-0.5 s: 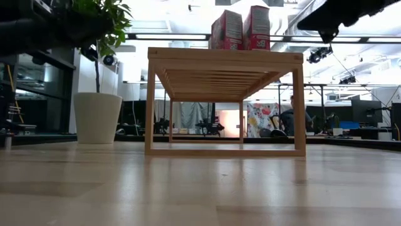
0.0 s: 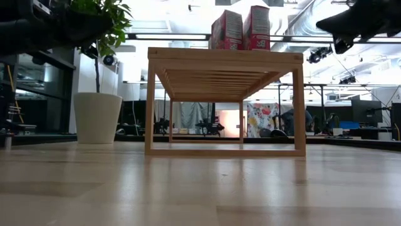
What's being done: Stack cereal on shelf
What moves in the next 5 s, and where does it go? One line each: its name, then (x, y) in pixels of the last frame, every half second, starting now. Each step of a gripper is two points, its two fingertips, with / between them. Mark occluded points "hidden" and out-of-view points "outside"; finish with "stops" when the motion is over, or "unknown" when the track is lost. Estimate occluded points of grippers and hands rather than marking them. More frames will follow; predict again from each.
robot's left gripper: (113, 9)/(113, 9) (114, 13)/(114, 13) (113, 17)/(113, 17) (97, 68)/(97, 68) (96, 69)/(96, 69) (96, 69)/(96, 69) (96, 67)/(96, 67) (97, 35)/(97, 35) (93, 31)/(93, 31) stops
robot's right gripper: (315, 28)/(315, 28) (322, 38)/(322, 38) (324, 45)/(324, 45) (324, 46)/(324, 46) (324, 46)/(324, 46) (324, 46)/(324, 46) (317, 51)/(317, 51) stops

